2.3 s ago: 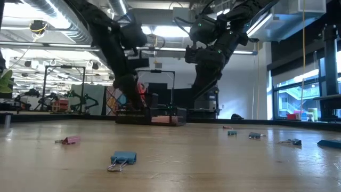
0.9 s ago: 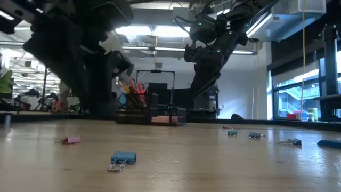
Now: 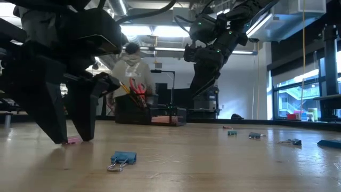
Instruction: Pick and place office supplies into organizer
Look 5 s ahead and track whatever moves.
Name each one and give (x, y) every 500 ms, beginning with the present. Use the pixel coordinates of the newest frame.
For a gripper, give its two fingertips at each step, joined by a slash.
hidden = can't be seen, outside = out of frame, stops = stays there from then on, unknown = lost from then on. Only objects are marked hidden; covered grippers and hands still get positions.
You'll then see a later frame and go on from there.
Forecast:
pink binder clip: (69, 140) (70, 140) (72, 139) (71, 139) (68, 139) (62, 140) (59, 140) (59, 140) (62, 140) (71, 125) hidden
robot's left gripper: (86, 142)/(63, 144) (83, 144)/(62, 146) (80, 144)/(68, 146) (80, 145)/(68, 146) (94, 115)/(88, 114) (86, 111)/(72, 108) (75, 124)/(49, 122) (72, 140)/(48, 142) (71, 141)/(57, 142) (72, 140)/(64, 141) (114, 93)/(112, 92)

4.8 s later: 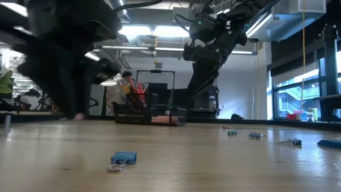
pink binder clip: (76, 116) hidden hidden (136, 101) (137, 106) hidden hidden hidden hidden hidden hidden
robot's left gripper: (83, 118)/(77, 118) (139, 79)/(140, 78) (134, 89)/(136, 89) (137, 99)/(139, 99) (138, 106)/(141, 106) (137, 106)/(142, 106) (153, 82)/(154, 78) (144, 59)/(131, 60) (156, 63)/(143, 67) (144, 64)/(130, 67) (138, 62)/(122, 66)

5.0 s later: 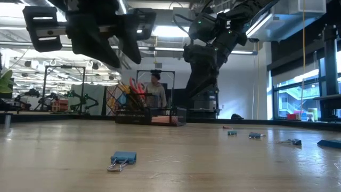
robot's left gripper: (138, 62)/(122, 66) (139, 65)/(118, 68) (168, 72)/(140, 79) (141, 99)/(105, 104) (147, 134)/(112, 139) (137, 156)/(101, 160) (147, 155)/(113, 157) (145, 155)/(110, 156) (146, 156)/(112, 160) (139, 159)/(105, 162) (126, 161)/(111, 162)

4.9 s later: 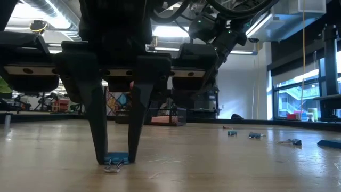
blue binder clip: (116, 161) (120, 151) (138, 101) (135, 99) (139, 103) (140, 104) (140, 105) hidden hidden hidden hidden
robot's left gripper: (126, 161)/(110, 162) (128, 159)/(114, 160) (142, 100)/(134, 98) (134, 97)/(131, 96) (137, 98)/(137, 98) (138, 98)/(137, 98) (138, 98)/(137, 98) (138, 98)/(137, 98) (135, 96)/(134, 96) (145, 42)/(144, 40) (134, 29)/(134, 24)
robot's right gripper: (184, 92)/(187, 96) (184, 92)/(187, 96) (185, 93)/(187, 97) (185, 93)/(188, 97) (184, 92)/(187, 96) (184, 93)/(187, 97) (184, 93)/(187, 97) (185, 93)/(188, 97) (187, 95)/(190, 99) (208, 107)/(214, 109) (217, 110)/(223, 112)

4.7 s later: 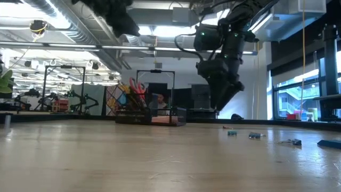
robot's left gripper: (140, 34)/(140, 31) (131, 29)/(130, 24) (130, 33)/(129, 28) (131, 35)/(130, 30) (131, 35)/(130, 30) (127, 45)/(126, 40) stops
robot's right gripper: (212, 108)/(218, 110) (218, 110)/(224, 112) (232, 112)/(236, 113) (265, 110)/(271, 112) (248, 113)/(256, 112) (223, 110)/(232, 109) (220, 124)/(228, 122) (220, 125)/(227, 125) (223, 134)/(230, 132) (225, 134)/(229, 133) (226, 133)/(228, 133)

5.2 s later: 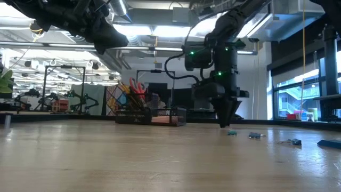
small pink binder clip: (226, 126) (183, 93) (145, 70) (134, 88) (138, 94) (138, 95) (140, 95) (142, 97) (142, 97) (142, 97) hidden
robot's left gripper: (127, 44)/(126, 40) (127, 44)/(125, 40) (125, 38)/(124, 34) stops
robot's right gripper: (223, 127)/(225, 127) (178, 87)/(181, 88) (142, 65)/(145, 66) (131, 89)/(134, 90) (136, 93)/(139, 93) (136, 94)/(139, 94) (138, 95)/(141, 95) stops

